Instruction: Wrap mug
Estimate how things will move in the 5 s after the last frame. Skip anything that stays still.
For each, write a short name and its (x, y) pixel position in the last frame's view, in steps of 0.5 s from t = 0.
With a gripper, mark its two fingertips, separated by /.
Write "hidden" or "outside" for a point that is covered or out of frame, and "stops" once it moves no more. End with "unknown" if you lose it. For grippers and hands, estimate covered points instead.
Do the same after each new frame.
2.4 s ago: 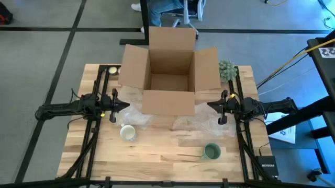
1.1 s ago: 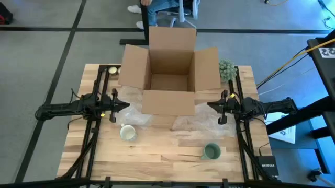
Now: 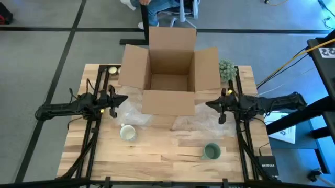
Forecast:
clear bubble wrap sheet: (205, 121) (205, 121) (203, 122) (199, 127) (186, 128) (184, 130) (181, 131) (181, 131) (179, 130) (175, 129) (174, 127)
left gripper: (128, 96)/(128, 97) (128, 95)/(128, 96) (128, 95)/(128, 96) (125, 95)/(125, 96) (130, 101)/(130, 102) (140, 116)/(140, 117) (148, 133)/(148, 134) (153, 134)/(152, 139) (158, 133)/(157, 137) (161, 127)/(160, 127) (158, 119)/(159, 120)
right gripper: (205, 103)/(205, 104) (203, 112)/(203, 120) (201, 121)/(202, 130) (195, 124)/(196, 127) (186, 122)/(186, 123) (185, 126)/(185, 128) (182, 127)/(182, 128) (181, 128)/(181, 129) (181, 127)/(181, 128) (186, 123)/(187, 127) (194, 120)/(195, 128)

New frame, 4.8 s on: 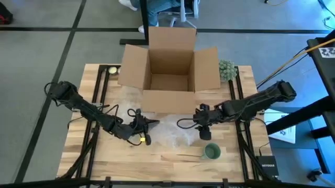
clear bubble wrap sheet: (174, 128) (174, 126) (175, 124) (175, 128) (173, 130) (172, 131) (173, 131) (176, 131) (181, 133) stops
left gripper: (160, 121)/(160, 122) (157, 115)/(157, 116) (153, 114)/(154, 115) (152, 119)/(152, 120) (155, 119)/(155, 120) (150, 121)/(150, 122) (149, 126)/(149, 130) (152, 133)/(152, 139) (164, 137)/(163, 143) (159, 135)/(159, 141) (163, 135)/(163, 141)
right gripper: (193, 120)/(195, 128) (195, 120)/(196, 128) (201, 124)/(202, 127) (202, 126)/(202, 127) (195, 126)/(195, 128) (197, 126)/(197, 128) (200, 126)/(200, 127) stops

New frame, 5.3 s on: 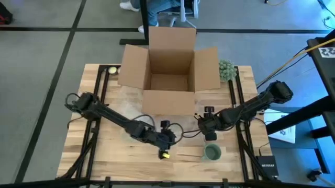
open cardboard box: (170, 72) (170, 72) (170, 72) (170, 72) (169, 71) (169, 68) stops
left gripper: (173, 136)/(173, 143) (175, 136)/(175, 143) (176, 136)/(176, 140) (173, 134)/(173, 135) (165, 126)/(165, 128) (161, 120)/(163, 121) (159, 117)/(161, 118) (160, 111)/(164, 113) (160, 114)/(163, 117) (157, 127)/(160, 131) (160, 131)/(161, 136)
right gripper: (199, 126)/(199, 127) (199, 125)/(199, 127) (199, 125)/(199, 127) (198, 126)/(198, 127) (199, 126)/(199, 128) (204, 126)/(204, 128) (204, 126)/(204, 128) (203, 126)/(203, 128) (205, 124)/(206, 130) (209, 125)/(211, 134) (212, 129)/(214, 137)

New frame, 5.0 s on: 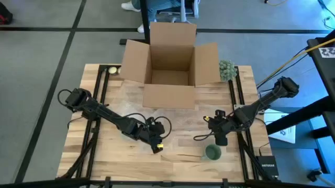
green mug: (212, 152) (212, 152) (208, 149) (198, 141) (189, 134) (183, 130) (184, 131) stops
right gripper: (212, 129)/(214, 137) (211, 137)/(213, 143) (206, 139)/(208, 144) (198, 133)/(200, 137) (189, 127)/(191, 130) (184, 123)/(185, 126) (185, 124)/(186, 128) (185, 125)/(186, 130) (193, 123)/(195, 130) (200, 125)/(202, 132) (207, 129)/(209, 135)

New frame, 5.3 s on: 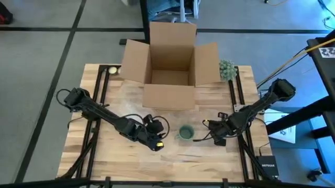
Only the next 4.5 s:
clear bubble wrap sheet: (180, 132) (177, 134) (172, 134) stops
left gripper: (165, 133)/(166, 134) (170, 136)/(170, 137) (171, 134)/(172, 135) (178, 131)/(178, 132) (185, 128)/(185, 129) (185, 129)/(185, 130) stops
right gripper: (211, 131)/(213, 136) (204, 133)/(204, 135) (189, 132)/(189, 133) (182, 132)/(182, 133) (182, 133)/(182, 134) (185, 131)/(185, 135) (187, 130)/(187, 136) (189, 129)/(189, 137) (188, 129)/(188, 136) (187, 130)/(187, 134)

